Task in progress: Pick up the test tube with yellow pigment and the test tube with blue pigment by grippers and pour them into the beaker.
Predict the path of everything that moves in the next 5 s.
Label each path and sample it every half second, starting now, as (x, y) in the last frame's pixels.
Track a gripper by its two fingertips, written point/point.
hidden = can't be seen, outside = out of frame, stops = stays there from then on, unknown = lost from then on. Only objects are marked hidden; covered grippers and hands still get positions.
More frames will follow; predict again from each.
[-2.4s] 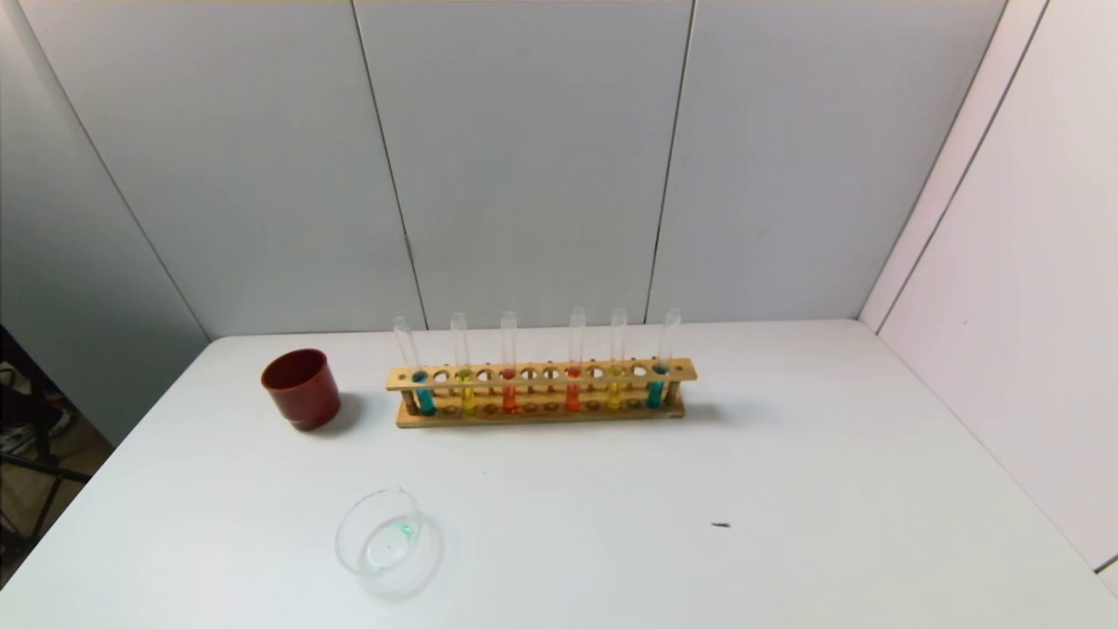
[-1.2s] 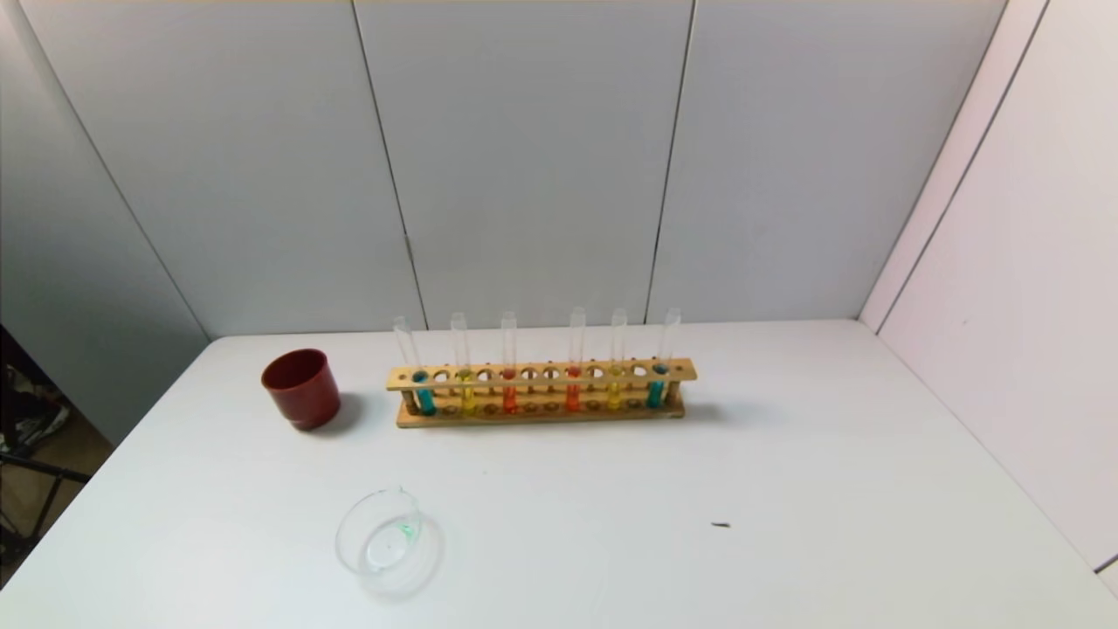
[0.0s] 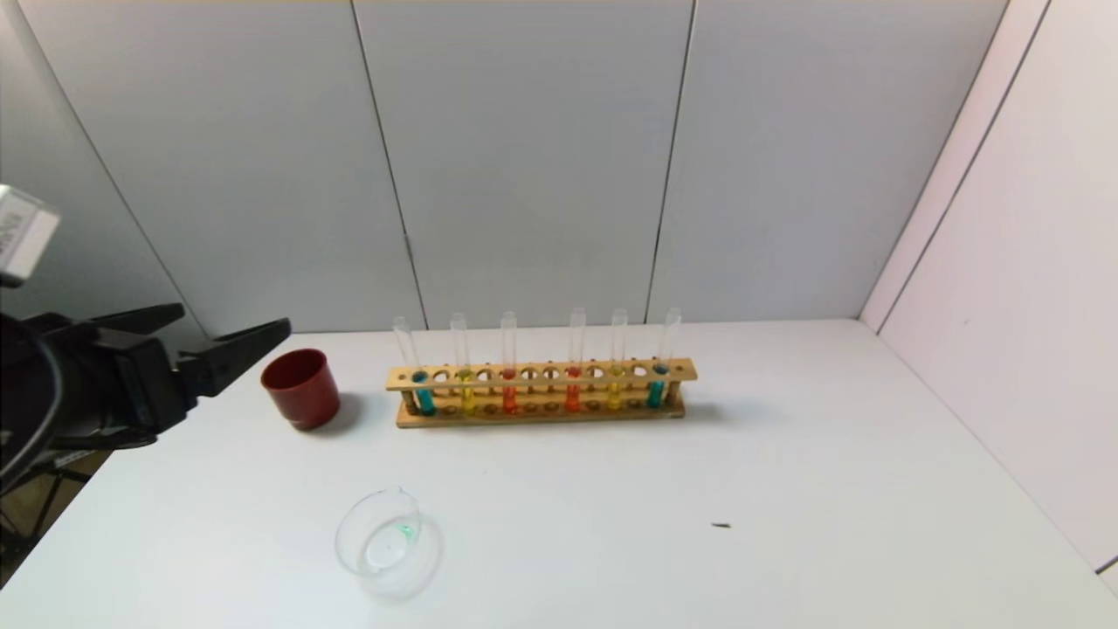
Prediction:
test tube with blue liquid: (414, 367) (414, 367) (414, 367) (414, 367) (414, 367) (414, 367) (414, 367) (414, 367) (414, 362) (404, 342) (391, 311)
robot's left gripper: (163, 321)/(260, 333) (291, 327)/(370, 337) (342, 348)/(412, 357) (362, 345)/(428, 354) (374, 344)/(438, 353) (379, 341)/(441, 349) (394, 349)/(438, 355) (417, 347)/(427, 348) (414, 343)/(424, 344) (405, 328)/(415, 329) (391, 293)/(402, 295)

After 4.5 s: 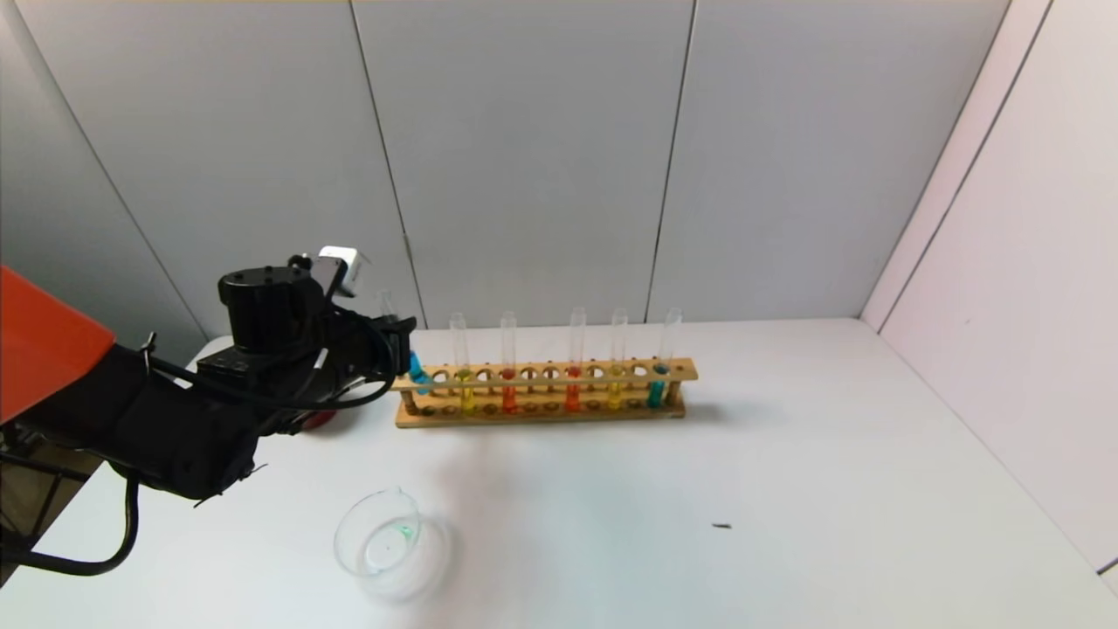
test tube with blue liquid: (403, 341) (390, 309) (364, 284) (277, 344) (241, 424) (236, 480) (244, 516) (245, 541) (247, 552) stops
robot's left gripper: (404, 327)/(414, 328) (390, 291)/(401, 292) (372, 255)/(384, 256) (291, 301)/(305, 305) (230, 406)/(244, 415) (258, 440)/(269, 451) (286, 479)/(295, 492) (275, 506)/(282, 520) (287, 521)/(292, 536) (296, 524)/(299, 539) (293, 535)/(294, 551)

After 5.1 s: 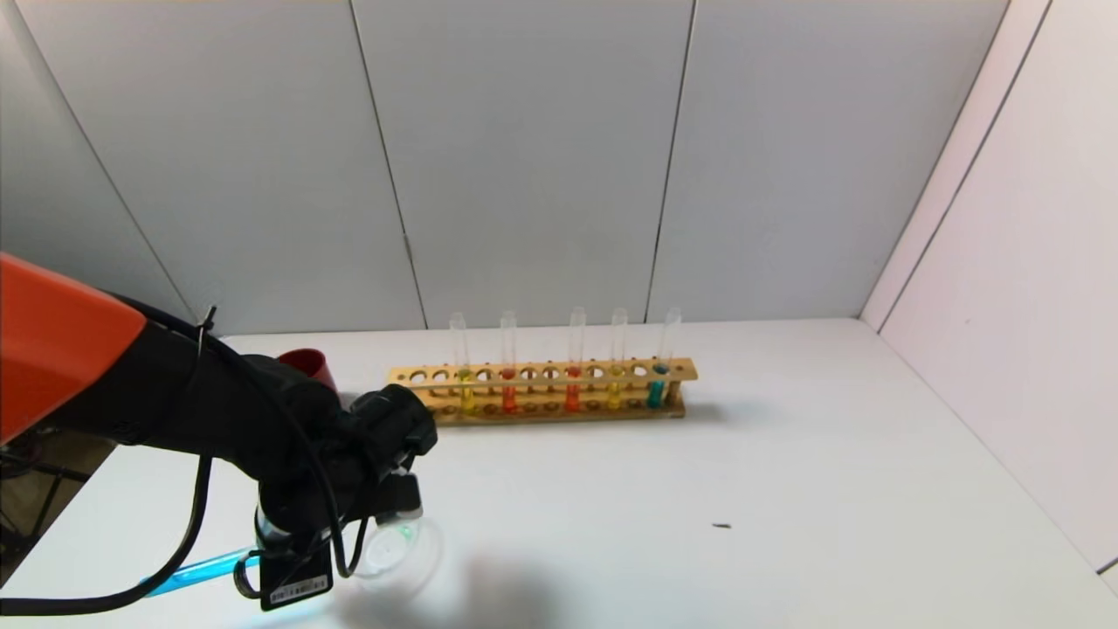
test tube with blue liquid: (250, 556) (250, 553) (255, 543) (262, 533) (269, 522) (275, 516) (278, 517) (277, 517) (273, 516) (267, 506) (241, 383)
robot's left gripper: (293, 537)/(294, 553) (290, 543)/(290, 559) (289, 536)/(288, 553) (295, 529)/(294, 545) (296, 519)/(293, 535) (312, 511)/(309, 526) (314, 514)/(311, 530) (314, 514)/(311, 530) (319, 510)/(319, 526) (311, 475)/(319, 488) (267, 359)/(281, 366)

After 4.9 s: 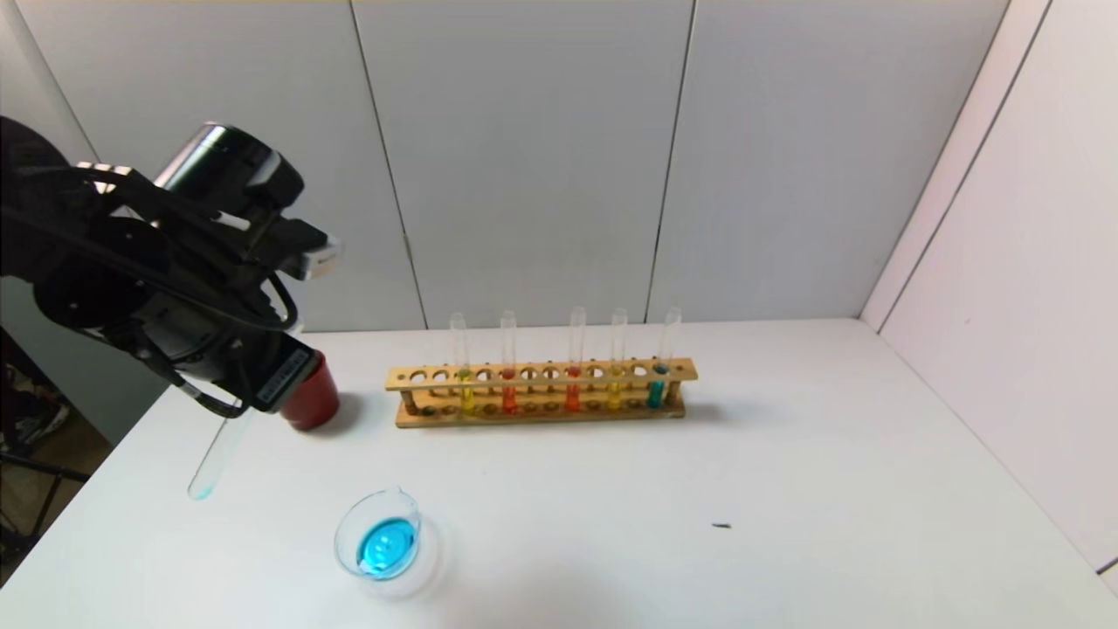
test tube with blue liquid: (245, 411) (234, 313) (259, 288) (280, 304) (292, 324) (295, 347) (299, 353) (304, 356) (307, 358) hidden hidden
robot's left gripper: (280, 382)/(294, 390) (243, 281)/(259, 285) (264, 255)/(278, 257) (283, 278)/(296, 280) (297, 293)/(309, 294) (298, 315)/(310, 316) (297, 328)/(311, 329) (274, 324)/(329, 329) (261, 324)/(344, 333) (306, 332)/(396, 336) (359, 338)/(445, 344)

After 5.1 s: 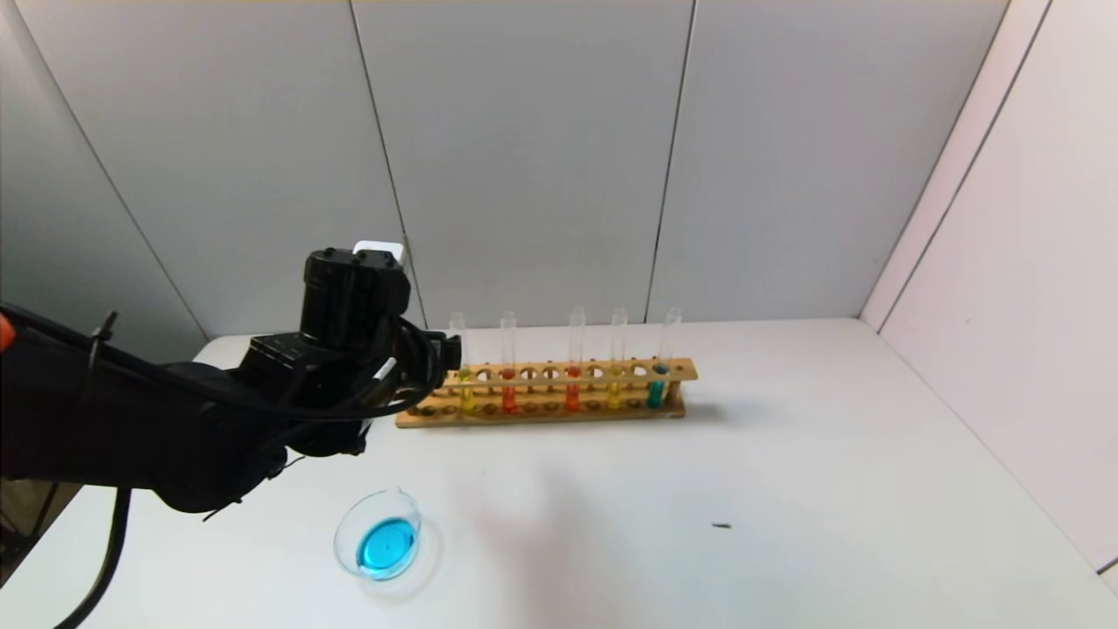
test tube with yellow liquid: (463, 363) (463, 363) (463, 363) (463, 363) (463, 363) (463, 363) (461, 356) (455, 332) (445, 311) (428, 288) (374, 302)
robot's left gripper: (367, 336)/(453, 342) (406, 341)/(486, 348) (421, 336)/(496, 339) (420, 337)/(492, 339) (427, 340)/(488, 341) (452, 341)/(465, 342) (451, 333)/(462, 333) (447, 308)/(459, 308) (443, 279)/(456, 280) (426, 251)/(439, 252) (374, 266)/(390, 268)

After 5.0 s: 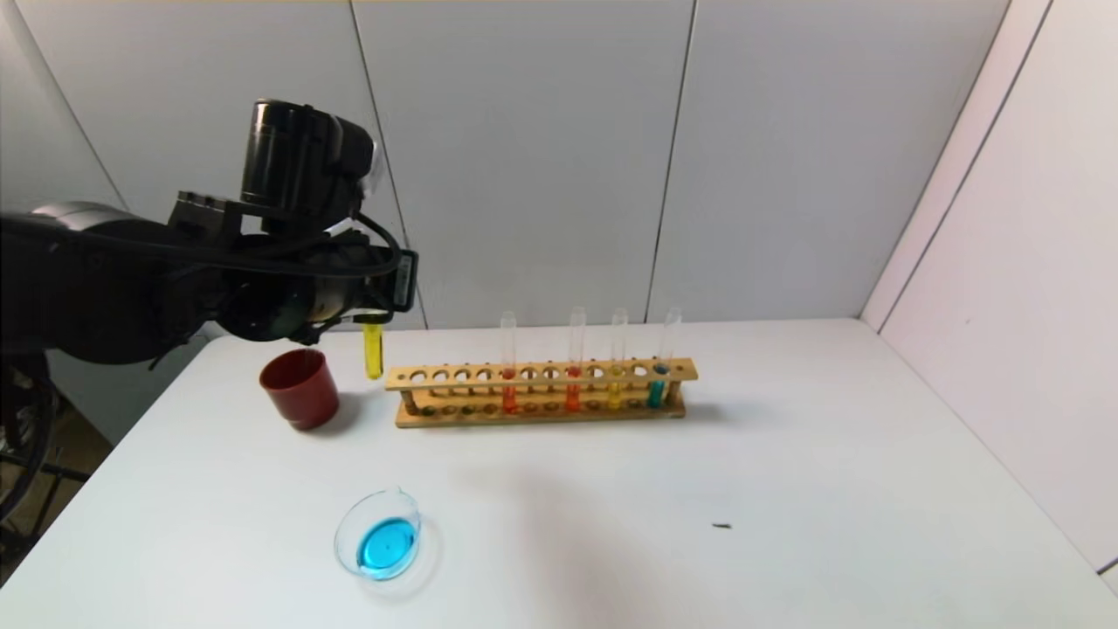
test tube with yellow liquid: (374, 302) (312, 368) (281, 409) (262, 463) (254, 500) (250, 524) (247, 537) (246, 546) stops
robot's left gripper: (374, 266)/(390, 268) (318, 329)/(333, 334) (296, 373)/(310, 381) (287, 425)/(298, 434) (288, 465)/(298, 475) (287, 485)/(294, 498) (290, 510)/(296, 524) (292, 520)/(296, 534) (298, 521)/(301, 536) (294, 533)/(295, 549) (296, 530)/(296, 546)

